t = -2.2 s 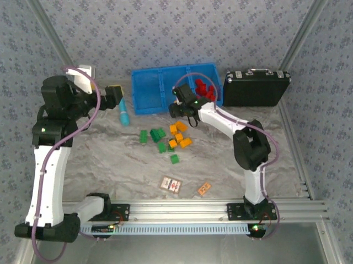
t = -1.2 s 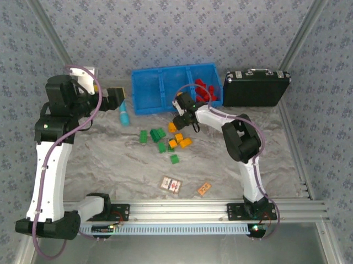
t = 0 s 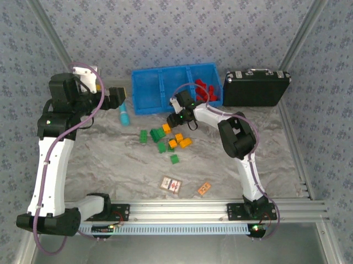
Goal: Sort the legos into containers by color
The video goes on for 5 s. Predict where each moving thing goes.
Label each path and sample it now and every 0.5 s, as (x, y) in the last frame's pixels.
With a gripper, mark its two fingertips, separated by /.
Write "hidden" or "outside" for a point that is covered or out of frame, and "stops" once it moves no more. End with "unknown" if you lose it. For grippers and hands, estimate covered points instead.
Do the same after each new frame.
blue three-compartment bin: (176, 89) (176, 89) (176, 88) (176, 87) (177, 92) (178, 99) stops
rounded orange lego: hidden (179, 122) hidden (179, 101) hidden hidden (182, 114) (182, 114) hidden hidden hidden
robot's left gripper: (100, 87)/(122, 89) (101, 88)/(123, 89) (101, 87)/(122, 90) (100, 88)/(121, 90) (99, 89)/(121, 91) (95, 91)/(118, 95) (94, 92)/(118, 96) (97, 94)/(120, 99) stops
robot's right gripper: (171, 123)/(180, 119) (174, 120)/(178, 118) (173, 104)/(177, 102) (175, 91)/(180, 90) (173, 104)/(181, 102) (173, 113)/(182, 111) (169, 108)/(178, 106) (169, 135)/(179, 132) (174, 138)/(185, 135) (178, 132)/(187, 129) (183, 134)/(192, 132)

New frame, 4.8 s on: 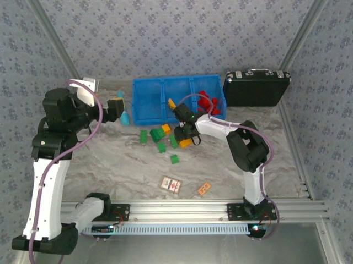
square orange lego: hidden hidden hidden (193, 133) (192, 130) (187, 116) (189, 100) (196, 82) (189, 79) (176, 101) (175, 110)
robot's left gripper: (98, 95)/(121, 99) (100, 94)/(122, 99) (101, 94)/(123, 99) (102, 94)/(124, 98) (121, 105)/(138, 116) (146, 105)/(157, 117) (155, 97)/(162, 99) (152, 88)/(157, 88) (145, 84)/(151, 82) (129, 85)/(144, 85) (115, 94)/(134, 96)
robot's right gripper: (180, 136)/(189, 133) (185, 132)/(192, 130) (189, 129)/(194, 128) (191, 133)/(195, 134) (195, 124)/(198, 125) (189, 109)/(191, 110) (189, 108)/(190, 107) (199, 72)/(202, 74) (198, 79)/(201, 81) (175, 96)/(179, 96) (174, 102)/(181, 100)

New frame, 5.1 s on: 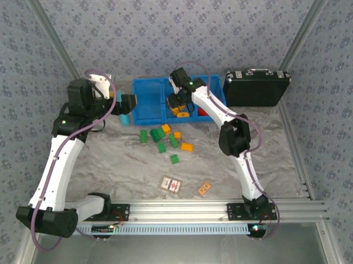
rectangular orange lego: (187, 147) (187, 147) (187, 147) hidden hidden hidden hidden hidden (181, 109) (181, 109) hidden
robot's left gripper: (114, 95)/(134, 97) (111, 97)/(131, 101) (108, 102)/(129, 108) (114, 105)/(134, 115) (114, 105)/(134, 116) (110, 104)/(131, 115) (108, 103)/(130, 114) (104, 106)/(127, 118) (104, 108)/(127, 120) stops
robot's right gripper: (174, 103)/(183, 100) (185, 128)/(192, 117) (185, 148)/(188, 134) (184, 154)/(185, 143) (186, 147)/(186, 142) (179, 109)/(181, 104) (175, 109)/(180, 102) (171, 118)/(179, 113) (171, 144)/(181, 142) (172, 144)/(179, 143) (164, 125)/(166, 124)

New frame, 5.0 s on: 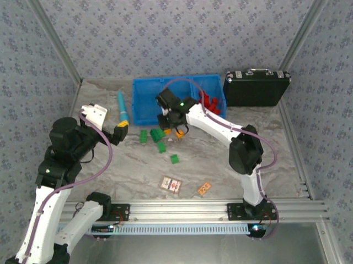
robot's left gripper: (103, 109)/(126, 120) (103, 110)/(126, 121) (105, 110)/(127, 122) (105, 111)/(128, 123) (107, 113)/(129, 127) (107, 113)/(129, 127) (110, 112)/(132, 125) (108, 111)/(130, 124) stops
robot's right gripper: (164, 126)/(167, 125) (151, 107)/(153, 106) (149, 116)/(155, 112) (161, 136)/(169, 132) (172, 159)/(184, 156) (174, 161)/(182, 159) (174, 156)/(179, 154) (159, 117)/(164, 115) (152, 109)/(156, 107) (149, 105)/(153, 103) (147, 105)/(153, 100)

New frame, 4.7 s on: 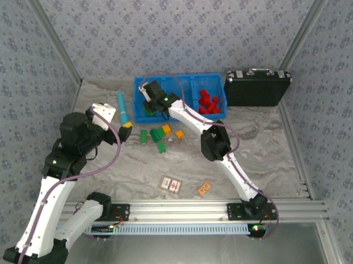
robot's left gripper: (107, 110)/(129, 123) (108, 110)/(129, 122) (109, 110)/(130, 122) (111, 108)/(132, 120) (111, 108)/(132, 120) (110, 107)/(132, 119) (109, 108)/(131, 119) (107, 107)/(130, 117) (107, 106)/(129, 116) stops
robot's right gripper: (148, 104)/(153, 101) (146, 106)/(154, 101) (166, 118)/(175, 112) (176, 131)/(186, 126) (177, 134)/(188, 129) (179, 135)/(185, 131) (183, 133)/(187, 131) (190, 109)/(195, 107) (180, 98)/(185, 97) (175, 97)/(180, 95) (174, 102)/(182, 99)

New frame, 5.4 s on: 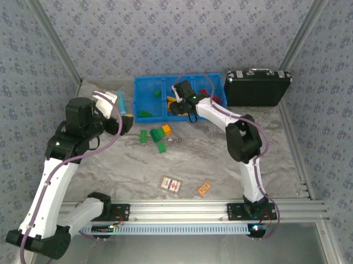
square green lego: (162, 147) (162, 147) (162, 147) hidden hidden hidden hidden hidden hidden (156, 107) (156, 107)
robot's right gripper: (174, 109)/(183, 106) (162, 135)/(173, 131) (157, 146)/(169, 141) (158, 150)/(167, 146) (162, 144)/(167, 141) (153, 111)/(158, 108) (148, 108)/(153, 105) (146, 109)/(153, 105) (156, 109)/(164, 104) (168, 126)/(177, 122) (165, 130)/(175, 127)

